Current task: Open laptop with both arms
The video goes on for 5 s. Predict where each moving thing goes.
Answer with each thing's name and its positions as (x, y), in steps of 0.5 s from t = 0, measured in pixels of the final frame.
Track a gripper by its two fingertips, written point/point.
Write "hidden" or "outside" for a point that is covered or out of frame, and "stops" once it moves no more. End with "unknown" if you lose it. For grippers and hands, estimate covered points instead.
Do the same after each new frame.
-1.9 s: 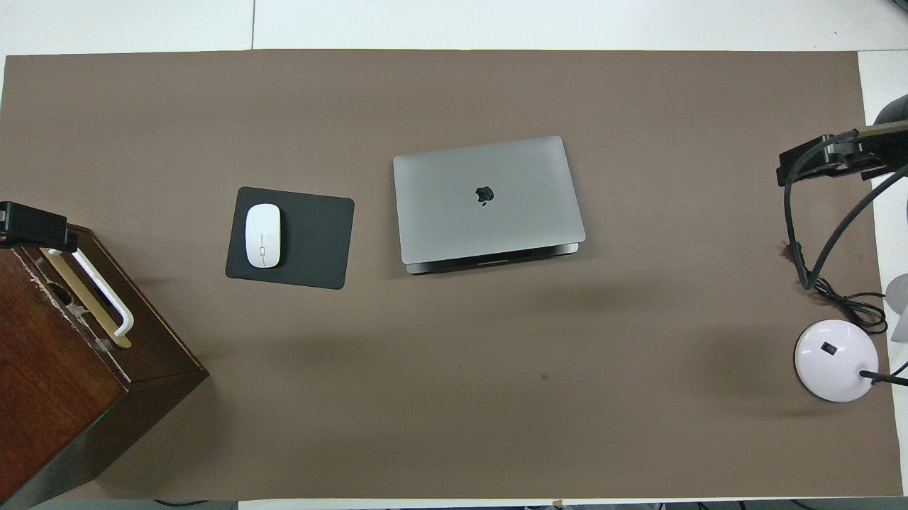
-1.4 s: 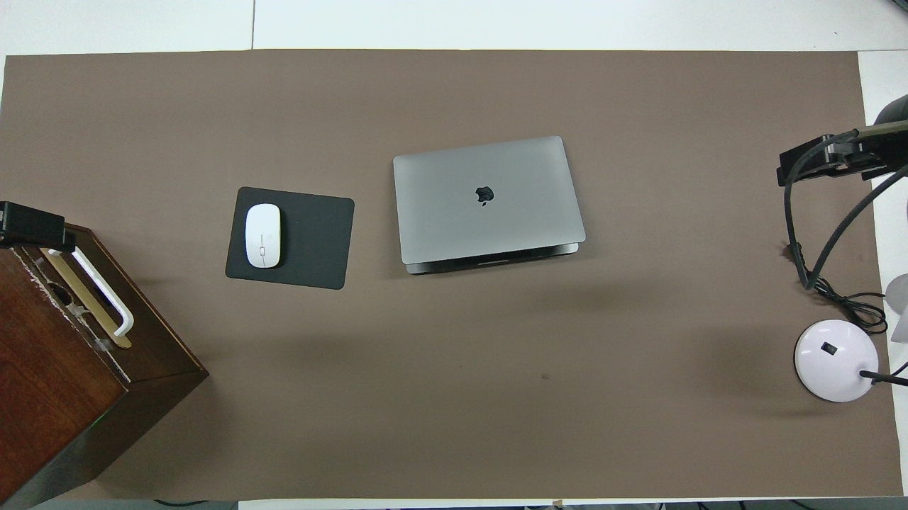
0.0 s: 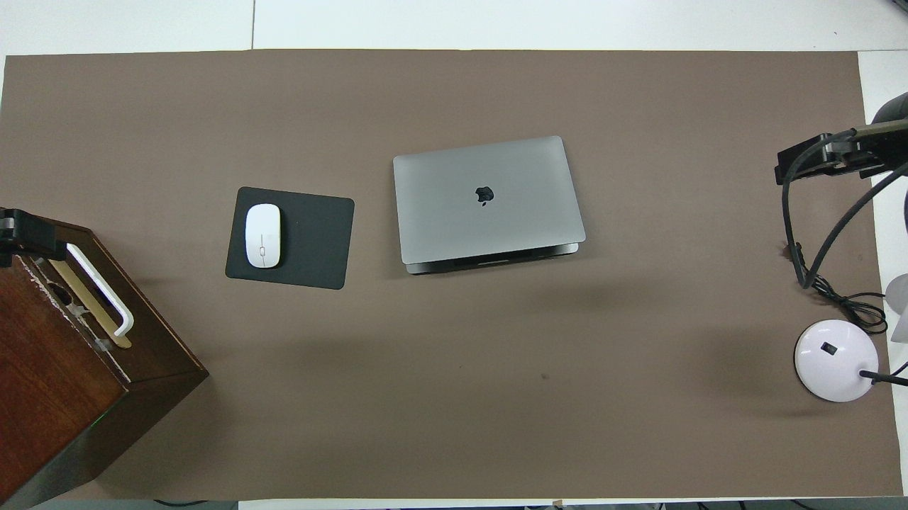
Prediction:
robot's left gripper: (58, 250)/(4, 256) (68, 252)/(67, 252) (169, 253)/(169, 253) (249, 276)/(248, 276) (296, 284)/(296, 284) (354, 285)/(353, 285) (387, 291)/(386, 291) (401, 298)/(400, 298) (407, 290)/(406, 290) (413, 277)/(413, 277) (418, 267)/(418, 267)
robot's right gripper: (860, 169)/(781, 175) (852, 168)/(773, 176) (836, 154)/(760, 160) (736, 136)/(671, 130) (649, 130)/(596, 96) (576, 142)/(538, 95) (549, 160)/(516, 116) (519, 169)/(490, 123) (494, 197)/(470, 143) (478, 210)/(457, 159) (478, 222)/(458, 173)

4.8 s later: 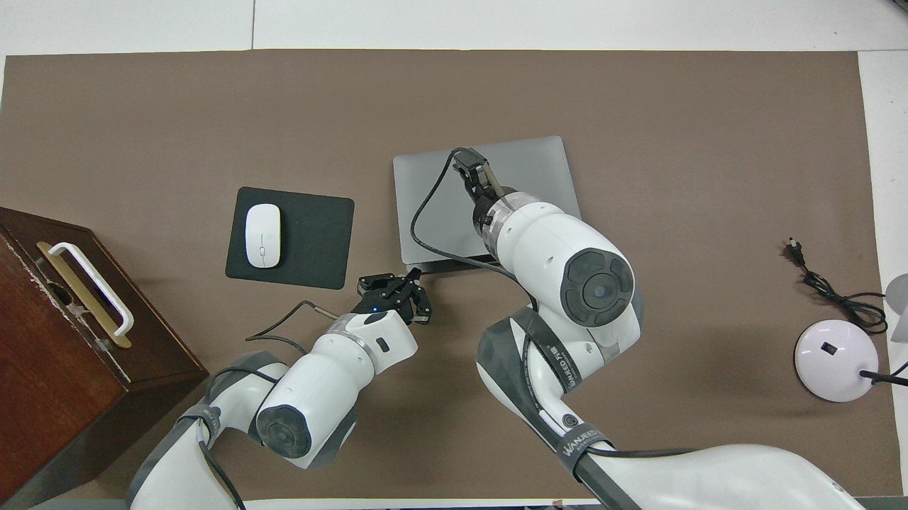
robot's right gripper: (480, 216)/(459, 166) (475, 227)/(457, 178) (469, 253)/(450, 206) (469, 269)/(449, 223) (471, 268)/(452, 221) (474, 265)/(456, 219) (476, 255)/(458, 208) (474, 242)/(457, 195) (466, 223)/(449, 174) (467, 202)/(450, 150) (471, 181)/(454, 126)

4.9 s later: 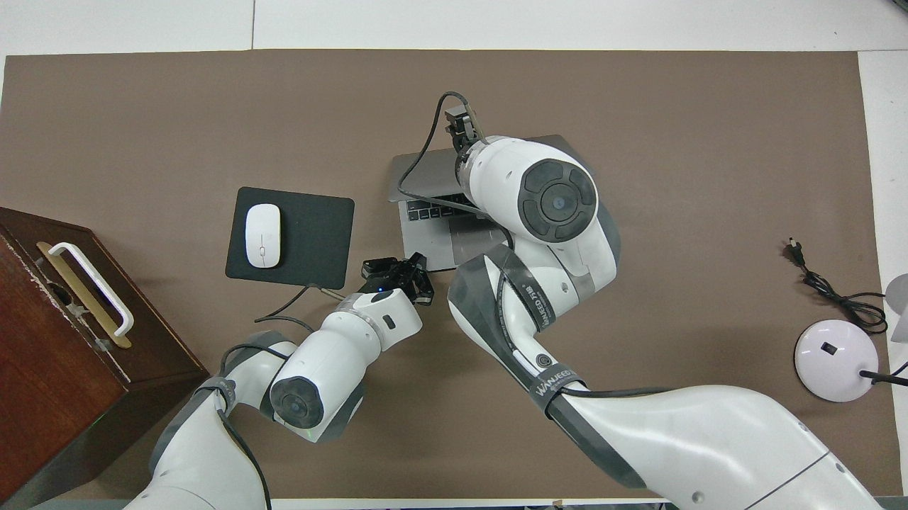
robot's right gripper: (469, 184)/(452, 129) (473, 169)/(458, 112) (467, 156)/(451, 99) (458, 146)/(442, 88) (454, 137)/(437, 80) (452, 131)/(436, 73) (455, 128)/(440, 70) (468, 136)/(453, 79) (492, 143)/(473, 82) (550, 147)/(515, 85) (718, 146)/(649, 103)

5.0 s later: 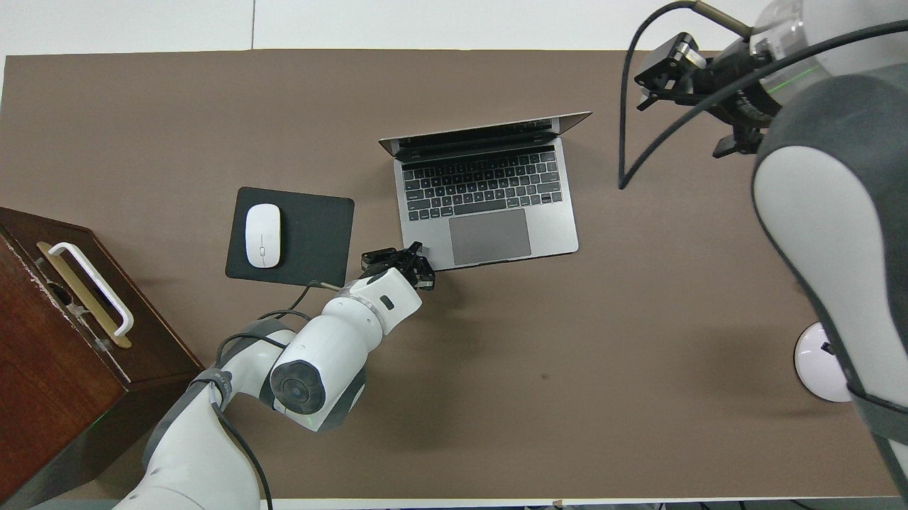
robot's left gripper: (418, 244)/(418, 244) (399, 244)/(398, 244) (333, 231)/(332, 231) (189, 218)/(188, 217) (96, 230)/(63, 229) (71, 248)/outside (75, 254)/outside stops
robot's right gripper: (713, 146)/(644, 103) (853, 135)/(764, 133) (905, 168)/(820, 166) outside/(831, 173) outside/(850, 176) outside/(849, 180) outside/(844, 179) outside/(841, 180) (890, 184)/(813, 179) (886, 183)/(810, 179) (882, 183)/(806, 179)

